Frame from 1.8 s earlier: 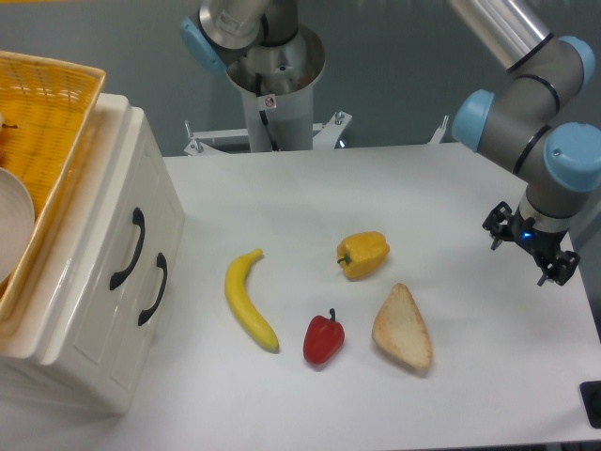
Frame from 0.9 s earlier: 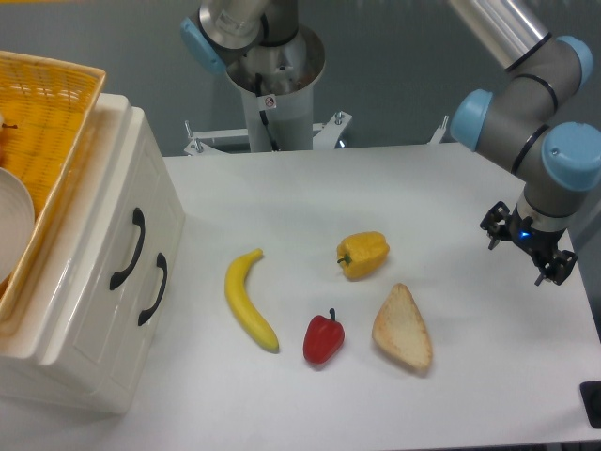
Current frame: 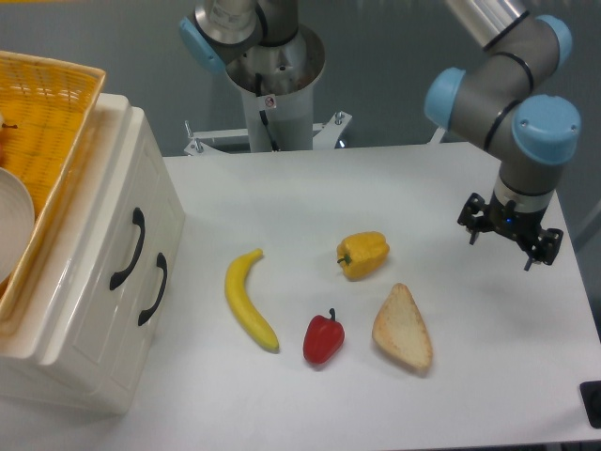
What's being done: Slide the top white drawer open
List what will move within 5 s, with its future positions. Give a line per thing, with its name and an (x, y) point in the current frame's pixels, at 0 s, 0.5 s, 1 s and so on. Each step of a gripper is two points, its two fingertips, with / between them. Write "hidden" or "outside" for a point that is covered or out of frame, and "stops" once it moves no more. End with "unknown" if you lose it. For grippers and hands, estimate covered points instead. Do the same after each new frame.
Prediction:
gripper: (529, 262)/(478, 239) (483, 253)/(430, 231) (400, 263)/(344, 245) (340, 263)/(285, 249) (302, 258)/(248, 242) (264, 265)/(209, 248) (239, 265)/(182, 249) (214, 269)/(157, 252) (204, 269)/(147, 252) (195, 268)/(138, 251) (189, 266)/(132, 250)

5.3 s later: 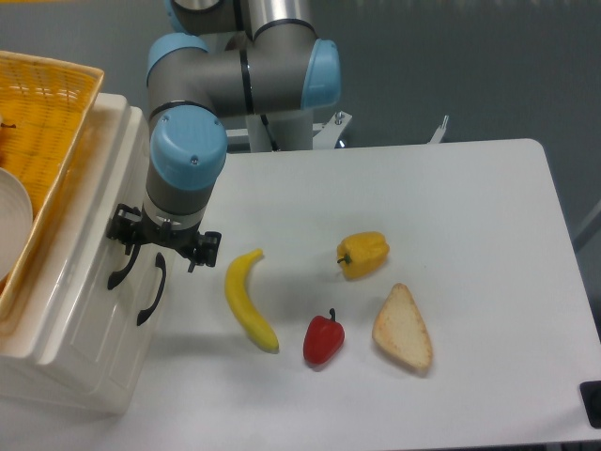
white drawer with black handle: (41, 246) (41, 246) (42, 246) (44, 246) (45, 246) (48, 246) (51, 247) (58, 248) (68, 250) (77, 251) (88, 252)
gripper: (188, 265)/(132, 249) (188, 266)/(132, 250) (192, 266)/(135, 250) (194, 265)/(138, 249) (195, 266)/(139, 249) (195, 266)/(140, 248) (201, 267)/(146, 249) (207, 268)/(152, 252) (221, 271)/(165, 254) (230, 273)/(175, 257) (243, 273)/(186, 259)

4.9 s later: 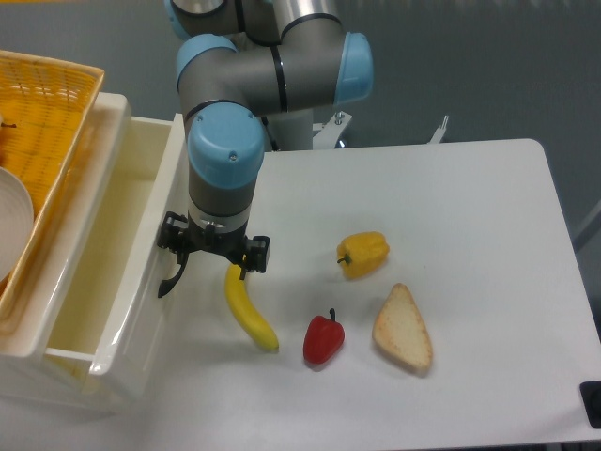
white drawer with black handle: (85, 252) (98, 253) (112, 254) (121, 254) (131, 255) (140, 256) (145, 256) stops
gripper: (240, 273)/(184, 258) (252, 274)/(197, 259) (267, 274)/(211, 261) (278, 274)/(222, 261) (288, 275)/(232, 262) (296, 275)/(240, 262) (301, 275)/(245, 262) stops

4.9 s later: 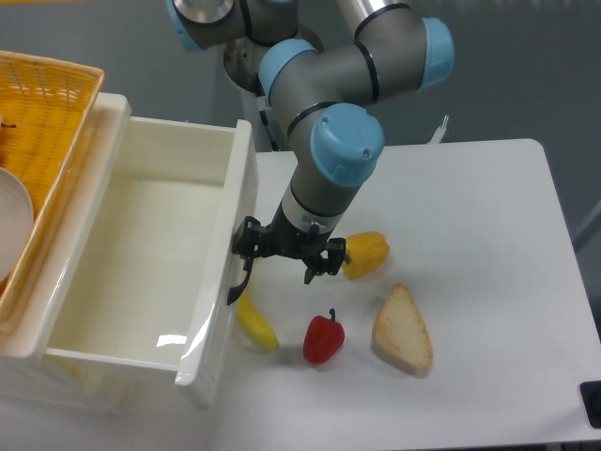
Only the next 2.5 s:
gripper: (303, 277)/(248, 265) (301, 279)/(246, 266) (313, 277)/(257, 265) (364, 264)/(308, 246) (400, 260)/(349, 235) (477, 271)/(432, 240)

